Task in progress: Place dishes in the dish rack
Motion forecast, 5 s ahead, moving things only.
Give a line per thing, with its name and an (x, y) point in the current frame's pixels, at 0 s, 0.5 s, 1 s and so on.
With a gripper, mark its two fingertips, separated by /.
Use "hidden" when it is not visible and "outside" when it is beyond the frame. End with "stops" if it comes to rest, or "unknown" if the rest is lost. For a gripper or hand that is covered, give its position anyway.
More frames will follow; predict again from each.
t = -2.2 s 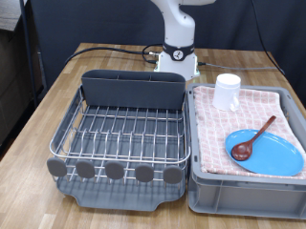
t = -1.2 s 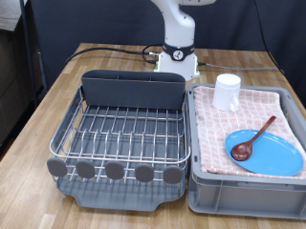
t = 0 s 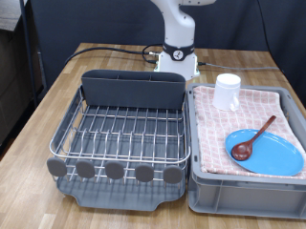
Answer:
gripper: outside (257, 14)/(297, 18) (280, 38)/outside (285, 69)/outside (275, 88)/outside (268, 99)/(304, 108) (262, 107)/(298, 116) (254, 116)/(288, 127) (250, 123)/(282, 135) (247, 129)/(279, 140) (247, 131)/(279, 143)

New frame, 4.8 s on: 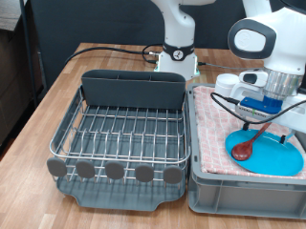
brown wooden spoon: (252, 140) (252, 140) (254, 142) (260, 130) (262, 118) (246, 102) (229, 86) (215, 72) (204, 64) (191, 55) (178, 50)
gripper: (247, 131)/(279, 142) (247, 131)/(279, 143) (256, 136)/(271, 141) (263, 137)/(266, 138) (268, 114)/(271, 115) (261, 88)/(265, 89) (249, 83)/(251, 84) (227, 71)/(229, 73) (215, 65)/(217, 67) (193, 58)/(193, 59) (177, 50)/(177, 51)

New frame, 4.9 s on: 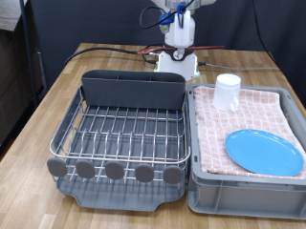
brown wooden spoon: (178, 49) (175, 51) (171, 53) (165, 59) (157, 70) (149, 80) (147, 82) stops
gripper: (180, 51)/(180, 52) (172, 50)/(172, 51) (172, 53)/(172, 53) (167, 62)/(167, 63) (155, 70)/(155, 71) (146, 64)/(145, 71) (161, 50)/(167, 60) (184, 47)/(204, 56) (192, 46)/(217, 55) (214, 50)/(244, 61) (233, 60)/(266, 72)

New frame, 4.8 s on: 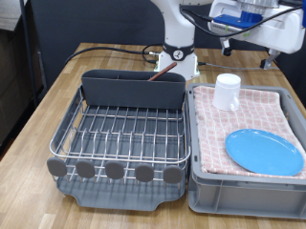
gripper: (228, 56)/(260, 68) (238, 72)/(272, 81) (229, 97)/(260, 100) (226, 101)/(257, 103) (228, 103)/(261, 102) (229, 107)/(261, 106) (227, 112)/(259, 112) (226, 118)/(257, 117) (227, 124)/(257, 123) (228, 130)/(259, 129) (228, 134)/(259, 133)

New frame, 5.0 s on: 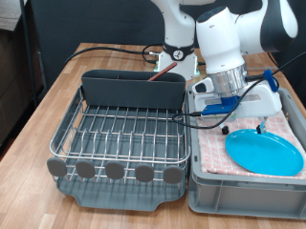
blue plate: (264, 153) (269, 152) (272, 152) (273, 152) (273, 150) (263, 144) (253, 138) (242, 119) (229, 98) (228, 92) (215, 85)
gripper: (228, 134)/(259, 133) (234, 135)/(255, 135) (242, 135)/(247, 135) (243, 135)/(245, 135) (242, 134)/(243, 134) (236, 128)/(238, 128) (227, 114)/(229, 114) (216, 94)/(217, 94) (208, 70)/(209, 70) (207, 63)/(208, 63) (201, 58)/(202, 58)

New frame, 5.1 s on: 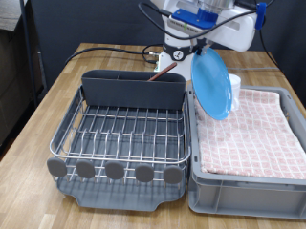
blue plate: (212, 83) (171, 67) (138, 53) (127, 54) (101, 57) (85, 65) (80, 77) (77, 91) (77, 107) (80, 114) (81, 120)
gripper: (196, 53)/(197, 54) (156, 28)/(157, 28) (125, 18)/(126, 19) (114, 19)/(115, 20) (85, 21)/(86, 21) (71, 31)/(72, 31) (68, 45)/(69, 46) (64, 59)/(65, 59) (65, 78)/(66, 79) (67, 86)/(68, 87) (70, 84)/(78, 88)

